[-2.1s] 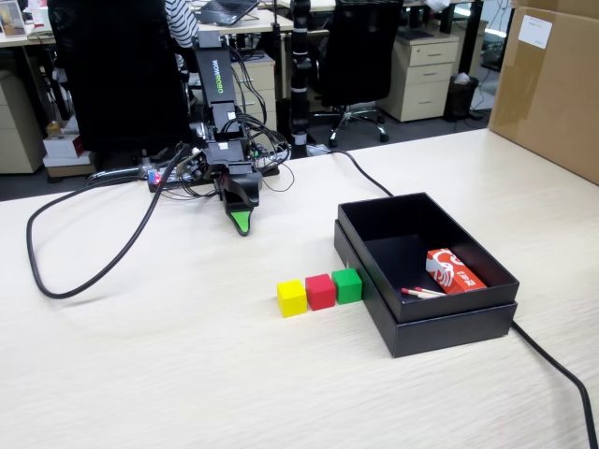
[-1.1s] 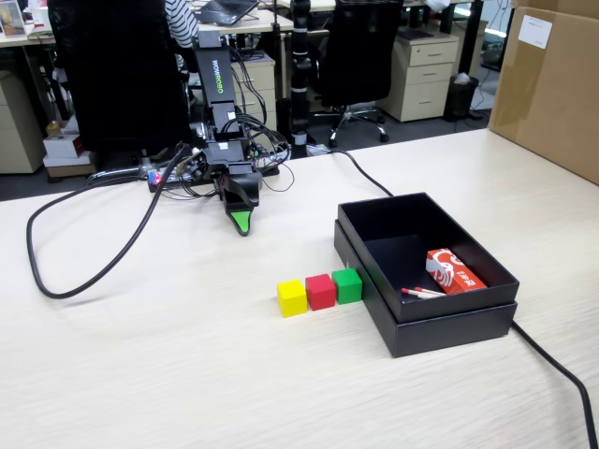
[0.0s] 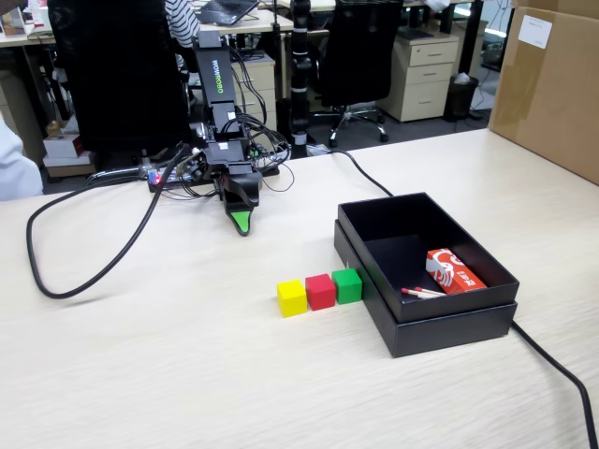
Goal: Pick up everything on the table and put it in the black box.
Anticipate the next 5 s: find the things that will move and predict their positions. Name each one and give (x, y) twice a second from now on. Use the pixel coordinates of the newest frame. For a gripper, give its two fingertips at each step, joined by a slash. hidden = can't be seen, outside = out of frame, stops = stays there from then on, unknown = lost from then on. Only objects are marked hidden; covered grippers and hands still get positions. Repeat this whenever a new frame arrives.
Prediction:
green cube: (347, 286) (347, 286) (347, 286) (347, 286) (347, 286) (346, 264) (343, 226) (340, 188) (365, 215) (396, 257) (397, 257)
black robot gripper: (244, 234)/(255, 205) (251, 233)/(263, 207) (281, 215)/(294, 201) (304, 226)/(319, 225) (320, 259)/(336, 270) (327, 255)/(342, 268) (329, 227)/(341, 235) (330, 199)/(339, 202) (356, 221)/(367, 226) (387, 254)/(402, 264) (372, 191)/(394, 185)

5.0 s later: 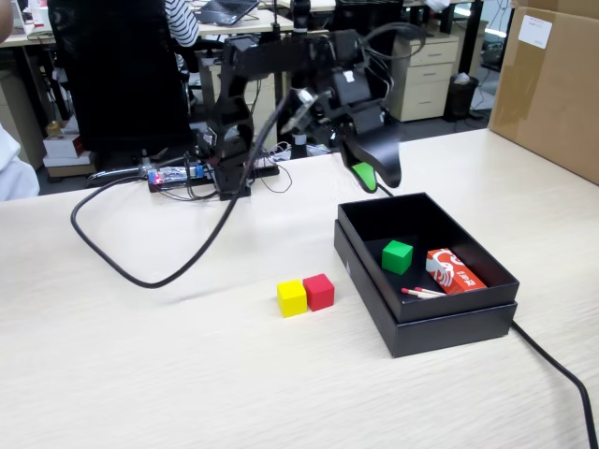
red cube: (318, 292) (318, 292) (318, 292) (317, 288) (332, 275) (358, 257) (383, 239) (382, 237) (373, 239) (365, 241) (363, 241)
yellow cube: (292, 298) (292, 298) (292, 298) (291, 298) (291, 298) (291, 298) (291, 298) (291, 298) (291, 298) (291, 298) (298, 272)
black robot gripper: (372, 191)/(394, 185) (311, 245)/(324, 259) (314, 276)/(329, 293) (313, 288)/(321, 303) (326, 277)/(335, 290) (351, 258)/(367, 269) (376, 239)/(400, 248) (355, 245)/(375, 257) (324, 258)/(335, 273) (292, 271)/(296, 289) (294, 258)/(298, 272)

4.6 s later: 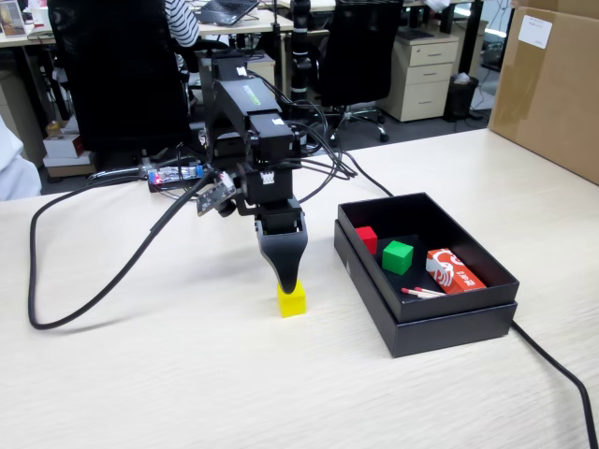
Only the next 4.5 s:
yellow cube: (291, 298) (300, 265) (309, 232) (346, 224) (391, 231) (396, 239) stops
black robot gripper: (285, 274)/(288, 292) (296, 253)/(300, 267) (307, 233)/(312, 243) (343, 228)/(352, 235) (386, 232)/(406, 239) (361, 182)/(389, 166) (269, 192)/(274, 180) (244, 214)/(246, 201) (243, 231)/(245, 207) (242, 235)/(245, 208)

